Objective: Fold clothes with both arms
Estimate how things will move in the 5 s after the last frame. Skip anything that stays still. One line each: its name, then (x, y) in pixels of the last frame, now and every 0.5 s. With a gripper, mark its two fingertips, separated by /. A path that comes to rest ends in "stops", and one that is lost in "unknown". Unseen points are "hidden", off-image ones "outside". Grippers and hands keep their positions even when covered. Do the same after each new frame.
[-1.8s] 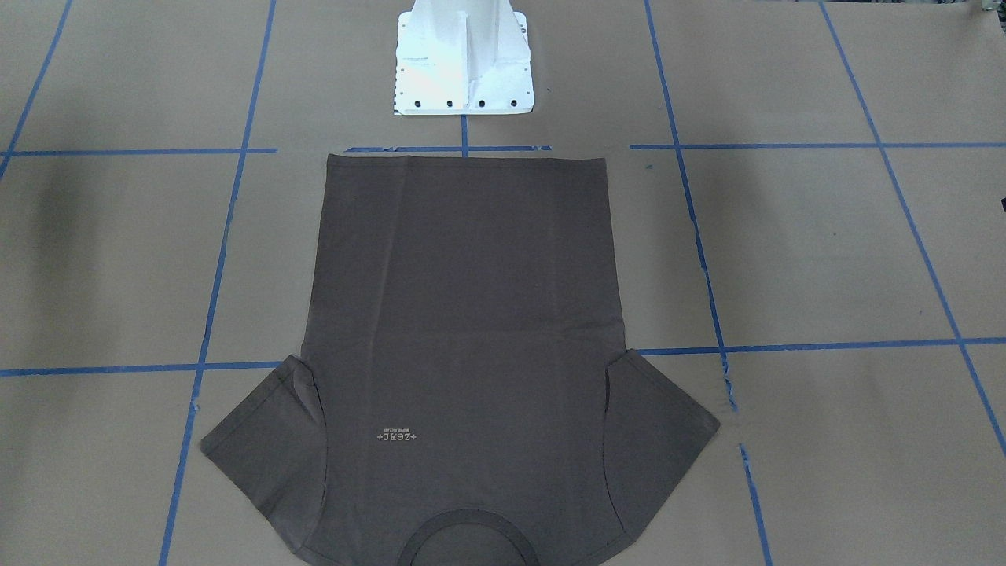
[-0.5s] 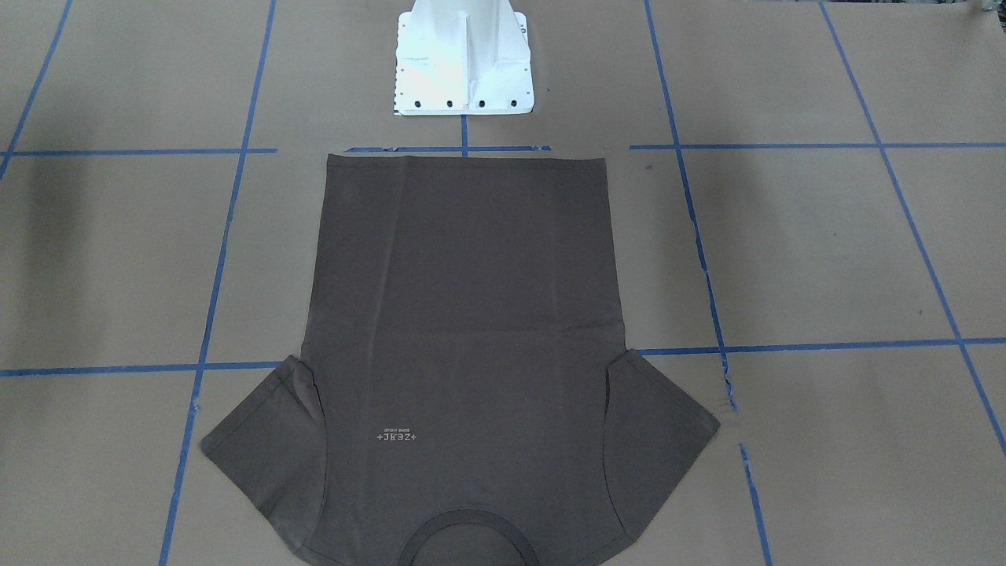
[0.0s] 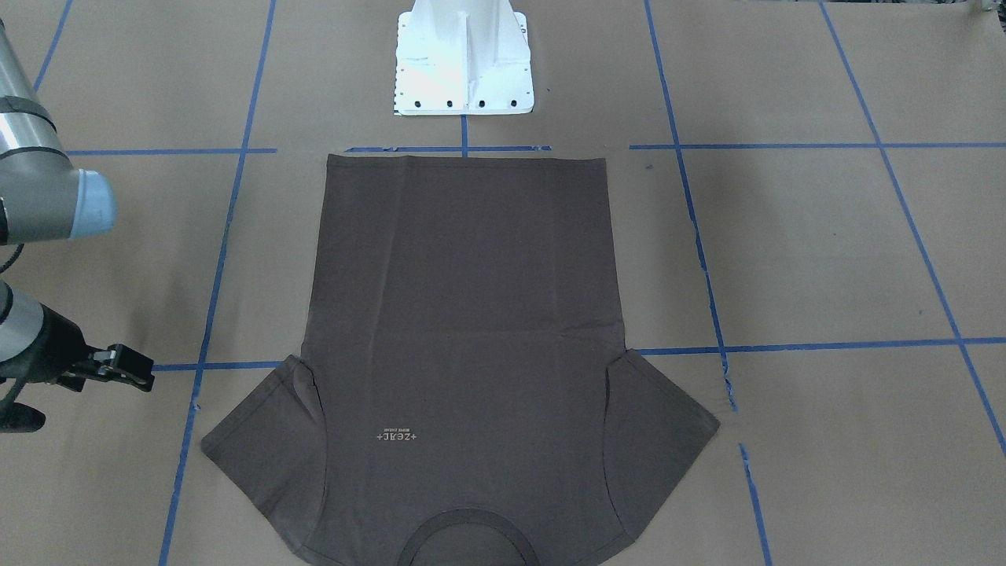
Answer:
robot's left gripper: outside outside/(1004, 208) outside/(1004, 208) outside/(1004, 208) outside/(1004, 207) outside/(1004, 206) outside/(1004, 204) outside/(1004, 200) outside/(976, 202) (934, 300)/(875, 282) (825, 367)/(767, 360)
robot's right gripper: (145, 381)/(81, 382) (209, 443)/(153, 432) (226, 449)/(178, 436) (227, 446)/(187, 435) (212, 443)/(207, 441) (262, 444)/(261, 443) (328, 439)/(327, 438) (352, 445)/(350, 445) (379, 428)/(340, 419) (329, 378)/(275, 367) (266, 334)/(215, 326)

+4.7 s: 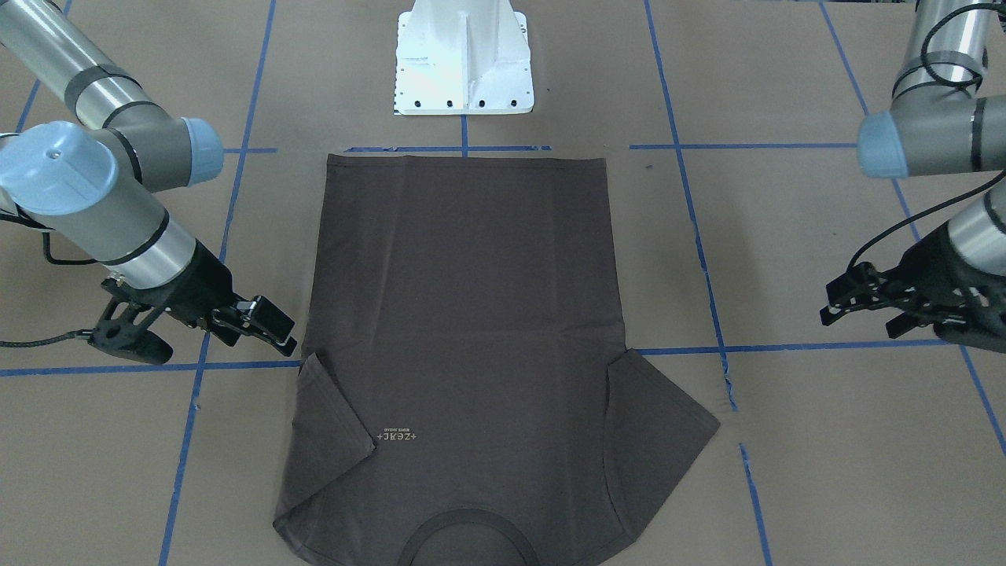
robot's left gripper: (891, 327)/(830, 314) (793, 382)/(739, 378) (734, 405)/(690, 405) (723, 416)/(691, 416) (724, 422)/(695, 422) (718, 425)/(698, 425) (682, 431)/(681, 431) (620, 429)/(619, 429) (583, 421)/(582, 421) (592, 396)/(557, 400) (616, 304)/(579, 307)
robot's right gripper: (298, 357)/(246, 348) (258, 328)/(208, 321) (250, 318)/(200, 312) (247, 318)/(197, 311) (243, 318)/(194, 311) (240, 317)/(191, 311) (240, 317)/(191, 310) (244, 315)/(195, 309) (246, 315)/(197, 309) (284, 300)/(235, 296) (375, 216)/(330, 208)

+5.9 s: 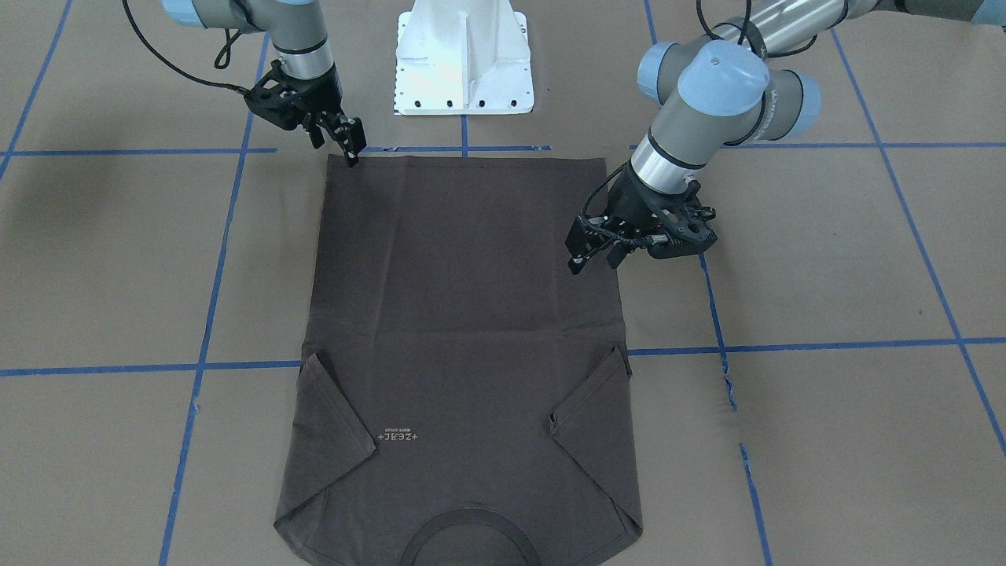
dark brown T-shirt: (464, 369) (464, 369) (464, 369) (464, 369) (464, 369) (464, 369) (464, 369) (464, 369) (462, 365) (459, 338) (458, 298)
robot's left gripper: (610, 268)/(575, 273) (604, 264)/(569, 269) (602, 263)/(567, 267) (588, 220)/(552, 222) (606, 160)/(575, 164) (614, 159)/(585, 165) (615, 162)/(588, 168) (599, 164)/(590, 166) (584, 156)/(584, 156) (564, 103)/(563, 103) (556, 73)/(555, 73)
robot's right gripper: (352, 166)/(321, 149) (352, 169)/(322, 152) (343, 166)/(333, 160) (341, 159)/(340, 158) (342, 155)/(341, 154) (341, 155)/(340, 155) (341, 155)/(340, 155) (340, 155)/(339, 155) (338, 155)/(337, 154) (319, 121)/(319, 120) (314, 102)/(313, 102)

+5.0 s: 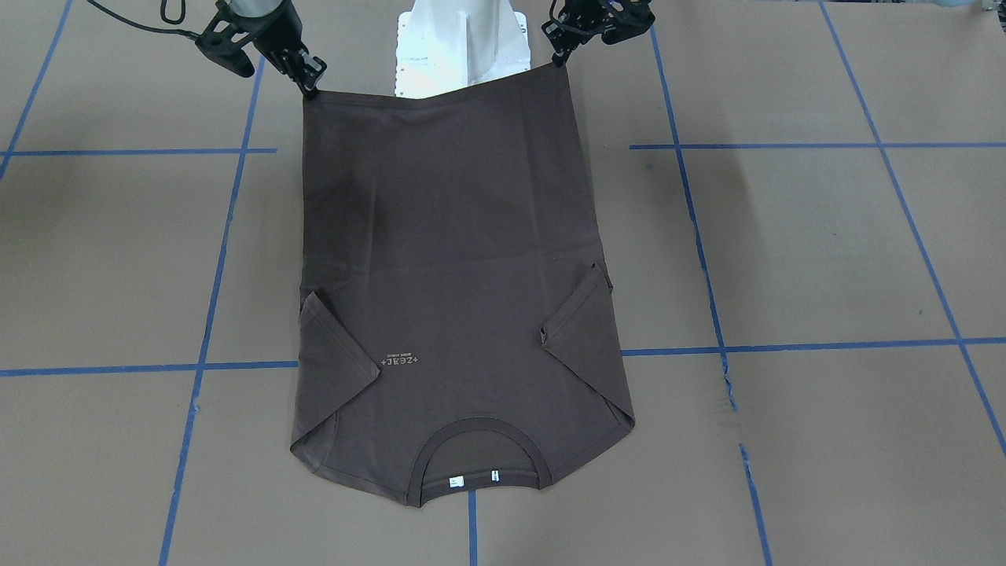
dark brown T-shirt: (457, 296) (459, 324) (462, 350) (462, 361) (462, 366) (462, 367) (462, 367) (462, 368) (462, 368) (461, 366) (456, 358)
robot's left gripper: (557, 70)/(556, 70) (567, 152)/(566, 153) (614, 290)/(613, 290) (638, 358)/(637, 359) (635, 384)/(634, 384) (642, 392)/(626, 397) (654, 374)/(630, 380) (655, 365)/(628, 371) (653, 363)/(627, 368) (651, 361)/(625, 366) (647, 355)/(620, 360)
robot's right gripper: (314, 98)/(313, 98) (325, 188)/(324, 188) (304, 316)/(303, 316) (297, 392)/(296, 391) (298, 415)/(296, 414) (300, 421)/(294, 418) (307, 374)/(279, 361) (319, 297)/(293, 282) (319, 286)/(294, 271) (316, 282)/(301, 273) (311, 259)/(310, 258)

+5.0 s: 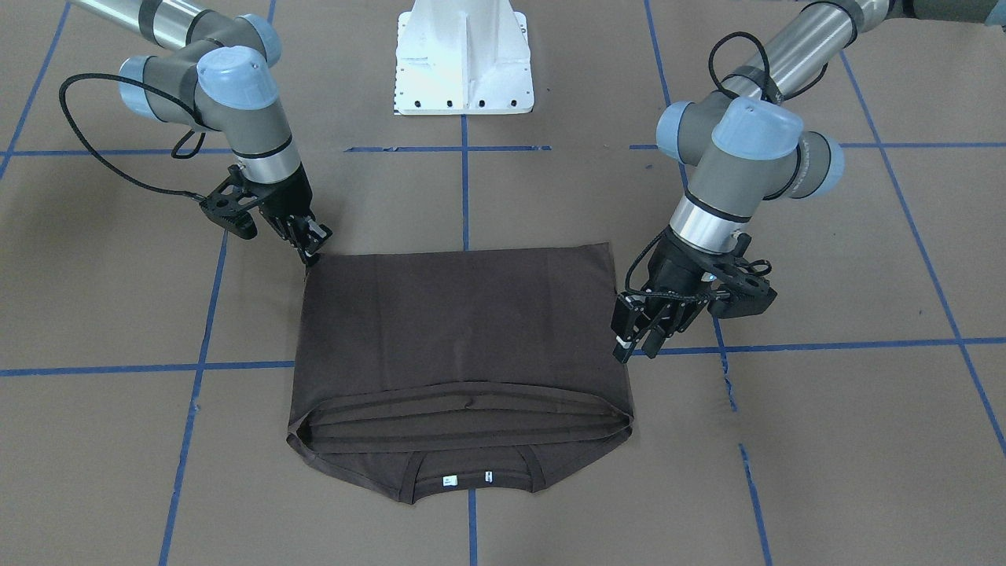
dark brown T-shirt: (461, 365) (408, 286) (394, 261) (385, 242) (377, 226) (377, 226) (377, 226) (388, 230) (416, 238) (439, 268) (461, 305)
robot's left gripper: (647, 356)/(621, 360) (639, 344)/(612, 346) (631, 305)/(604, 305) (595, 266)/(572, 269) (568, 213)/(546, 219) (561, 199)/(539, 204) (560, 202)/(539, 206) (553, 207)/(549, 208) (575, 236)/(574, 236) (610, 332)/(609, 332) (595, 428)/(594, 428)
robot's right gripper: (312, 265)/(311, 264) (310, 158)/(309, 157) (324, 68)/(316, 66) (339, 90)/(299, 81) (339, 115)/(297, 106) (340, 120)/(298, 110) (339, 122)/(297, 111) (338, 122)/(296, 112) (341, 121)/(299, 111) (355, 122)/(313, 114) (386, 142)/(344, 136)

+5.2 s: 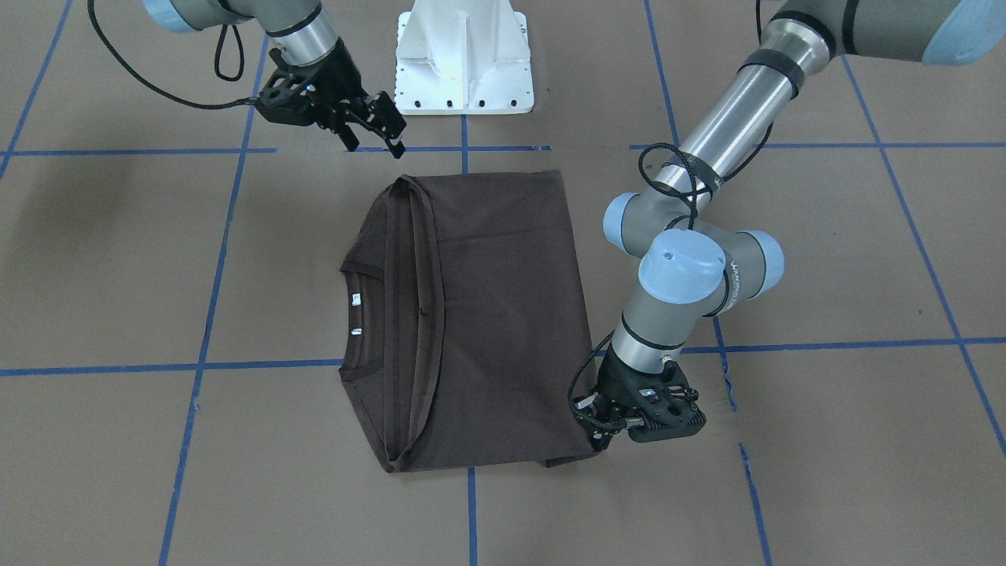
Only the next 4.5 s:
robot's left gripper: (600, 443)/(599, 444) (605, 452)/(586, 454) (624, 427)/(580, 431) (632, 421)/(589, 424) (634, 420)/(591, 424) (636, 420)/(593, 424) (638, 419)/(596, 423) (640, 419)/(598, 423) (635, 417)/(593, 419) (632, 414)/(589, 415)
robot's right gripper: (399, 157)/(357, 151) (419, 182)/(372, 176) (442, 197)/(392, 202) (442, 193)/(409, 200) (437, 194)/(410, 201) (419, 196)/(419, 196) (393, 193)/(393, 193) (399, 186)/(377, 192) (415, 189)/(366, 187) (411, 203)/(377, 191)

